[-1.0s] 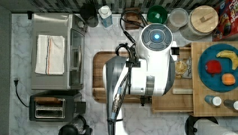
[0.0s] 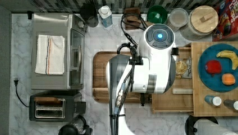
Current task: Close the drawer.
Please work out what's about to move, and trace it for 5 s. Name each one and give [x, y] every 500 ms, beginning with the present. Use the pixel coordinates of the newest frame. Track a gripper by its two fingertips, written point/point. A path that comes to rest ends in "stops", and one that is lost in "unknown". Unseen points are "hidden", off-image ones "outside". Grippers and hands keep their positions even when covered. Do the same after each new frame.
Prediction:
wooden drawer with black handle: [171, 79] [171, 79] [171, 79] [171, 79] [171, 79] [174, 79] [181, 79] [191, 79] [202, 79] [206, 79] [206, 79]
bag of potato chips: [177, 69] [177, 69] [177, 69] [177, 69] [177, 69] [180, 69] [187, 69] [196, 69] hidden hidden hidden
pale rectangular stick: [183, 91] [183, 91] [183, 91] [183, 91] [183, 91] [186, 91] [193, 91] hidden hidden hidden hidden
gripper: [148, 68]/[139, 59] [141, 69]/[127, 58] [123, 73]/[117, 70] [126, 74]/[123, 74] [138, 78]/[135, 78] [145, 78]/[141, 78] [153, 75]/[150, 76] [164, 74]/[161, 75] [177, 73]/[174, 74] [183, 73]/[179, 74] [182, 73]/[179, 74]

